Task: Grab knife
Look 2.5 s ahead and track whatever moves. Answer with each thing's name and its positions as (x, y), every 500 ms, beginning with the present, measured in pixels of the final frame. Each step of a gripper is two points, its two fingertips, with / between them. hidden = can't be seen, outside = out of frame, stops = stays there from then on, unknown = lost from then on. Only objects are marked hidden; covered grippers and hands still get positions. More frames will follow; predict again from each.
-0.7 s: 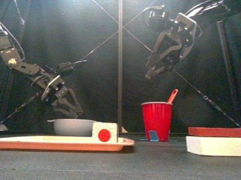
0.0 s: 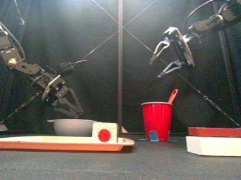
right gripper: (150, 64)/(158, 77) (163, 76)/(174, 85) (174, 87)/(186, 94) (167, 86)/(178, 96) (167, 91)/(176, 97) (168, 96)/(174, 99)

